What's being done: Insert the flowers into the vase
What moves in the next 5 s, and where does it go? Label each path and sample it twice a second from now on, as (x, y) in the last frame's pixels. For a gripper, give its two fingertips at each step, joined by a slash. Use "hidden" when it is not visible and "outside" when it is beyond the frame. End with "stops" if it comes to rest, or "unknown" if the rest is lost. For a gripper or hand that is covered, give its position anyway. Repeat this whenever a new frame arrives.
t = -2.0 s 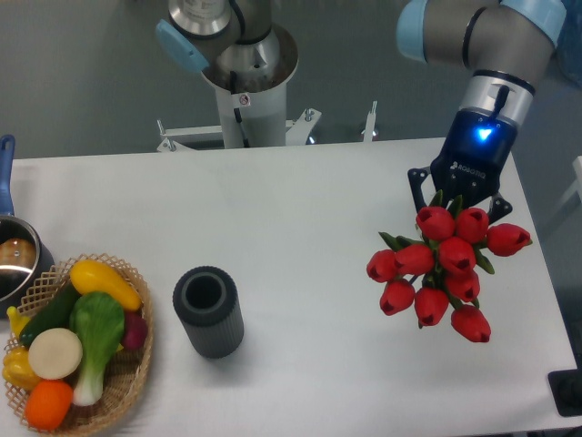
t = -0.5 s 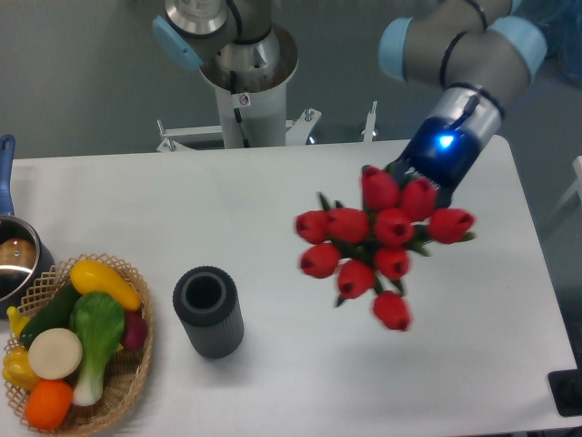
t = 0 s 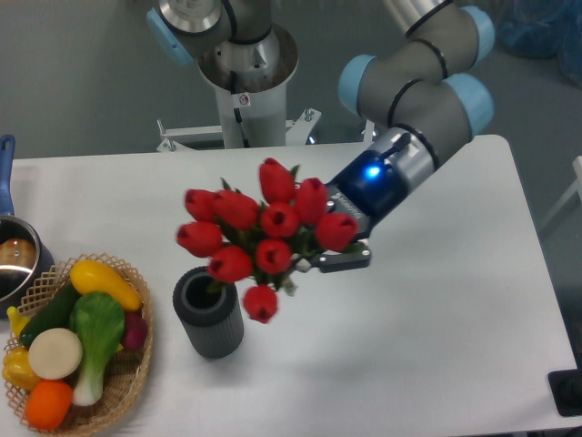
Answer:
red tulip bouquet: (264, 237) (208, 205) (191, 189) (178, 192) (180, 206) (185, 221) (194, 237) (198, 249) (200, 255) (202, 261) (199, 263)
gripper: (271, 275)/(267, 271) (219, 260)/(215, 256) (200, 246)/(197, 242) (186, 247)/(183, 243) (189, 257)/(186, 252) (193, 268)/(190, 264) (201, 279)/(198, 275) (203, 286)/(200, 280) (206, 290)/(202, 285) (208, 296)/(204, 290) (207, 296)/(203, 290)

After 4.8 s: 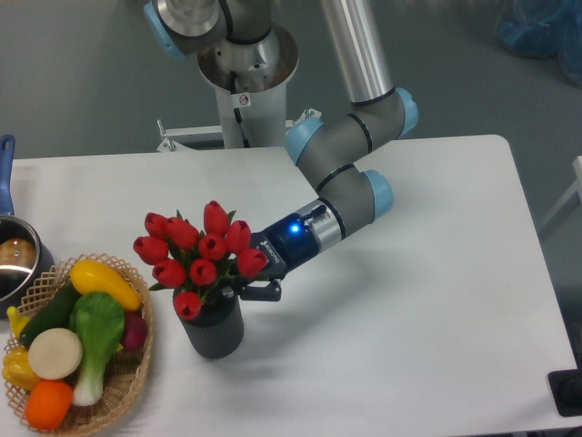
red tulip bouquet: (199, 263) (197, 263) (213, 254) (219, 252) (226, 251) (222, 252) (201, 265) (190, 277) (183, 289) stops
gripper: (207, 296)/(204, 291) (207, 298)/(201, 289) (209, 300)/(199, 285) (211, 299)/(199, 282) (212, 298)/(197, 275) (215, 299)/(195, 270) (224, 305)/(195, 261) (243, 298)/(210, 254) (290, 275)/(249, 235) (391, 236)/(340, 211) (474, 182)/(416, 172)

